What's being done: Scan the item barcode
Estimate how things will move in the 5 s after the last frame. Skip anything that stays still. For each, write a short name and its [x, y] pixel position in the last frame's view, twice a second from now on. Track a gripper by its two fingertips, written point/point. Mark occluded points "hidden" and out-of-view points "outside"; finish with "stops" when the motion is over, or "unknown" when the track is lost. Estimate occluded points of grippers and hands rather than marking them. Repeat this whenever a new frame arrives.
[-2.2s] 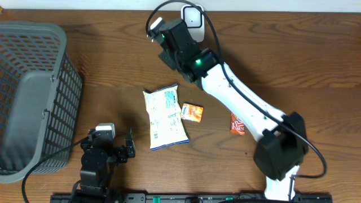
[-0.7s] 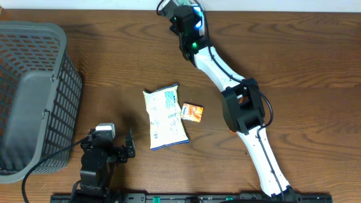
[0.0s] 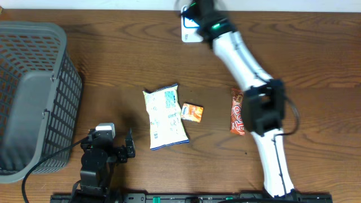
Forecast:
mint green packet: hidden [354, 85] [357, 93] [358, 98] [358, 98] hidden [358, 98] stops
red candy bar: [237, 111] [237, 111] [237, 111] [237, 111] [237, 111] [237, 111] [237, 111] [231, 110] [227, 109] stops
robot's right gripper: [213, 19]/[214, 19] [331, 49]/[332, 49] outside outside outside [239, 40]/[269, 45] [216, 99]/[240, 97] [220, 109]/[238, 110] [221, 106]/[234, 107] [222, 105]/[237, 106] [220, 103]/[229, 104]

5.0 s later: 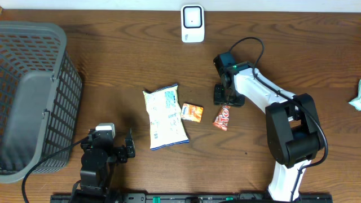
red candy bar: [226, 109] [210, 110] [194, 112] [192, 111] [192, 110] [197, 107] [210, 106] [213, 108] [217, 112] [228, 108] [236, 85]
small orange packet: [192, 113] [186, 114] [180, 115] stops
white snack bag with blue edges: [166, 117] [158, 117] [150, 117] stops
robot's right gripper: [220, 103]/[229, 104] [204, 111]/[204, 111] [187, 109]/[187, 109] [189, 112]/[189, 112] [189, 112]/[189, 112] [195, 110]/[195, 110] [210, 108]/[210, 108] [210, 111]/[210, 111] [214, 111]/[214, 111] [222, 104]/[222, 104] [239, 80]/[239, 80]

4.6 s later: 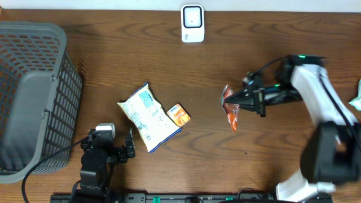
red candy bar: [230, 107] [237, 79] [212, 51] [202, 24] [199, 18] [208, 26] [311, 30] [351, 68] [336, 94] [332, 93] [332, 93]
robot's right gripper: [226, 101]/[226, 101] [241, 69]/[241, 69] [220, 41]/[220, 41] [213, 4]/[213, 4] [206, 15]/[206, 15] [217, 20]/[217, 20] [316, 25]/[316, 25] outside [355, 64]/outside [326, 20]/[346, 44] [211, 30]/[239, 36]

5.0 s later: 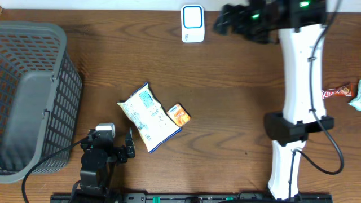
small orange packet: [179, 115] [179, 115] [179, 115] [179, 116] [180, 116] [183, 117] [185, 117] [195, 114] stops
robot's right gripper: [211, 30]/[239, 36] [186, 73]/[217, 77] [182, 111]/[200, 118] [175, 120]/[186, 124] [179, 121]/[189, 125] [188, 119]/[190, 120] [192, 119]/[192, 119] [193, 101]/[219, 111] [203, 113]/[216, 119] [200, 110]/[210, 116] [201, 110]/[204, 112]

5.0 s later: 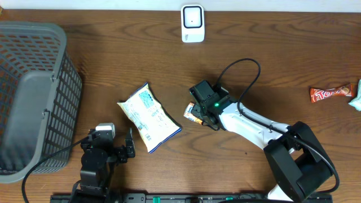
small orange packet: [195, 113] [195, 114] [204, 121] [208, 126] [204, 129] [205, 108] [203, 43] [195, 10] [193, 10] [192, 10] hidden
robot's right gripper: [201, 110]/[204, 112] [203, 111]/[203, 111] [212, 104]/[212, 104] [214, 125]/[214, 125] [209, 128]/[209, 128] [211, 101]/[211, 101] [213, 31]/[213, 31] [202, 5]/[202, 5] [198, 10]/[198, 10] [202, 8]/[202, 8] [294, 8]/[294, 8]

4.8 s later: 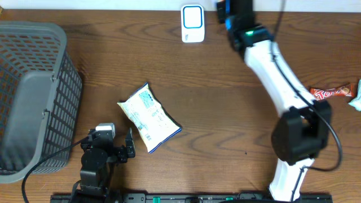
white snack bag with blue edges: [149, 117] [149, 117] [149, 117] [149, 117] [149, 117] [149, 118] [149, 116] [161, 113] [185, 107] [194, 104] [203, 104]
robot's right gripper: outside [342, 47]/[342, 47] [338, 64]/outside [299, 19]/[318, 31] [174, 78]/[191, 72] [141, 119]/[157, 104] [141, 125]/[155, 111] [159, 118]/[159, 118] [183, 108]/[183, 108] [193, 109]/[193, 109] [198, 98]/[221, 99]

